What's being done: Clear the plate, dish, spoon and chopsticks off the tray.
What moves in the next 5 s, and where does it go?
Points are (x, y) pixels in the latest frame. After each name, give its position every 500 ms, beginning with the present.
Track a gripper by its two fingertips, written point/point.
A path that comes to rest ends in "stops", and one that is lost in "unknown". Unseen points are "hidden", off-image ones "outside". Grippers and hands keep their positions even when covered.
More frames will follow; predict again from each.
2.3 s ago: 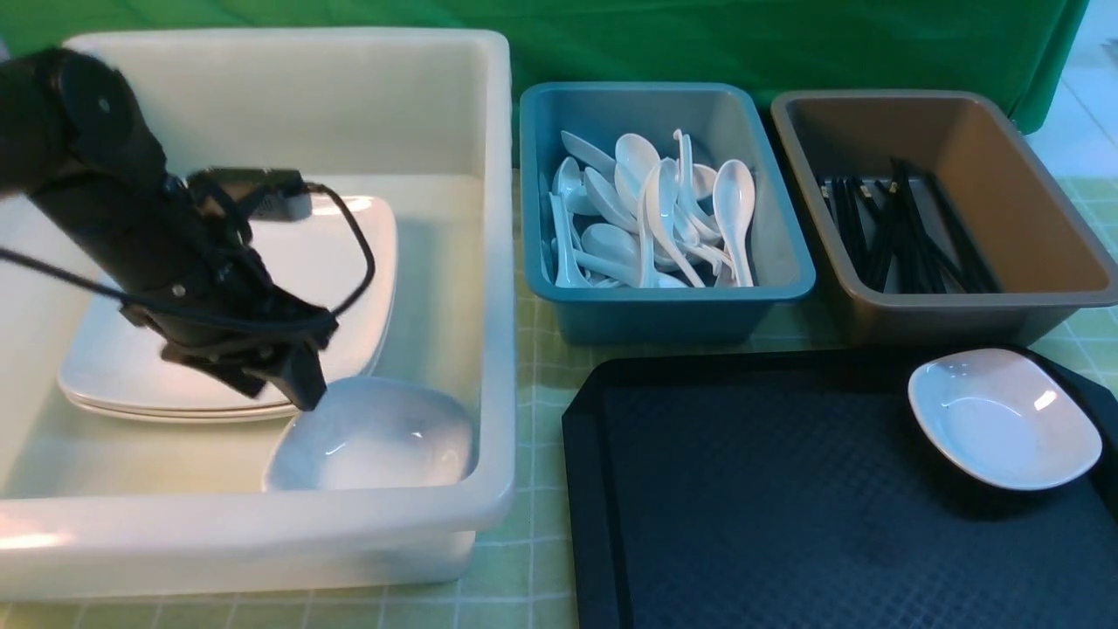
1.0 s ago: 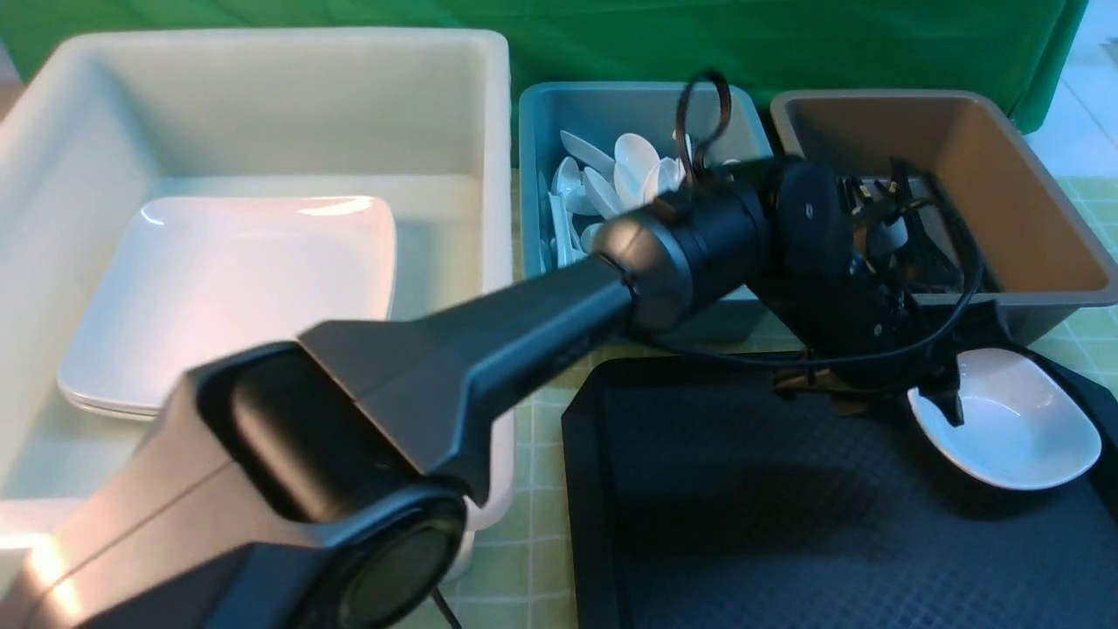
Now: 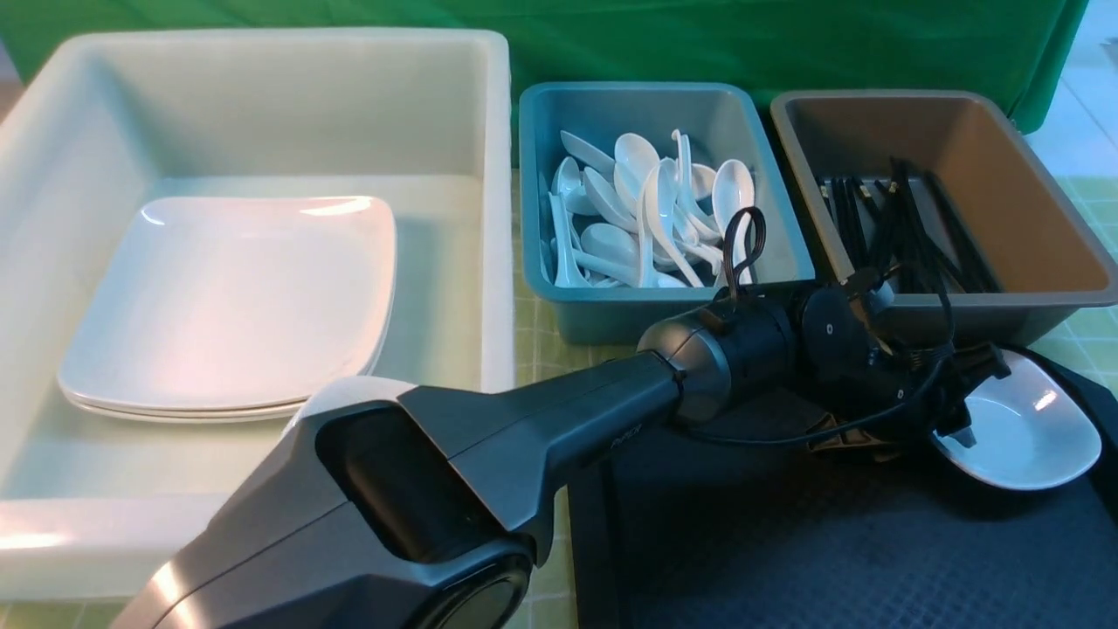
small white dish: (1004, 418) (919, 270) (538, 81) (404, 313) (352, 412) (356, 421) (362, 430) (367, 439) stops
robot's left gripper: (942, 444)/(967, 432) (891, 207)/(894, 207) (377, 43)/(380, 43) (258, 368)/(260, 368) (294, 410)/(296, 410) (268, 385)/(314, 388) (256, 212)/(306, 212) (277, 201)/(278, 201) (239, 135)/(240, 135) (51, 1)/(52, 1) (33, 46)/(35, 46)
robot's right gripper: outside outside outside outside outside outside outside (1095, 403)/(1096, 402) (1087, 404)/(1095, 393) (1070, 499)/(1075, 483) outside

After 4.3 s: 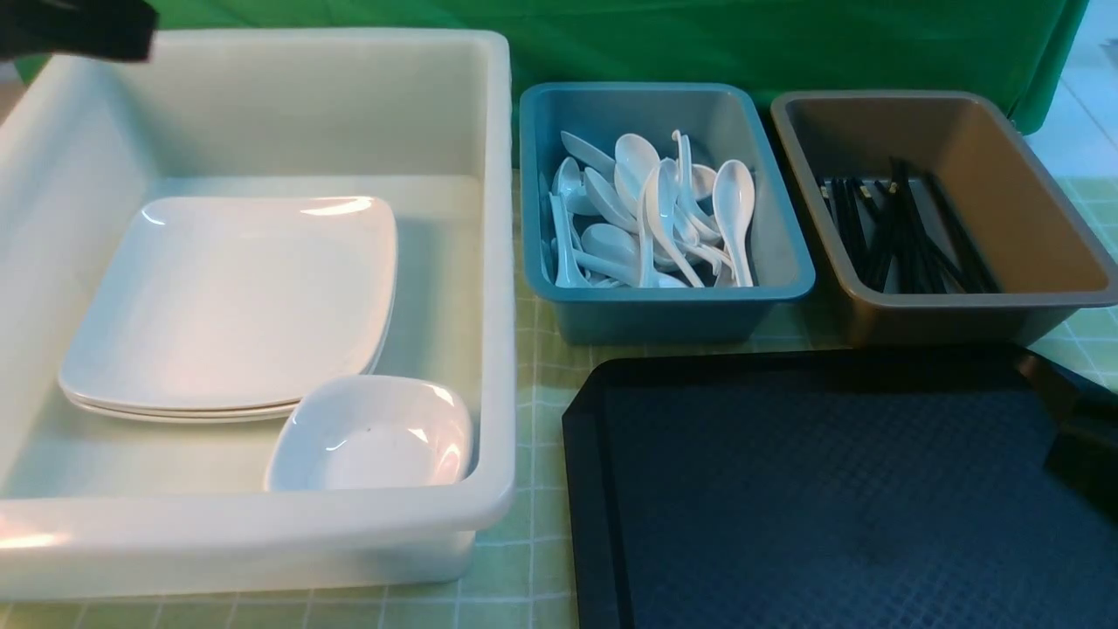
robot's left gripper: (127, 21)/(129, 21) (32, 43)/(33, 44) (63, 107)/(64, 107) (100, 251)/(102, 251) (82, 252)/(83, 252) (81, 261)/(83, 261) (51, 566)/(52, 567) outside outside (13, 560)/(16, 560) (16, 567)/(19, 567)
robot's right gripper: (1067, 431)/(1078, 415) outside outside outside outside stops

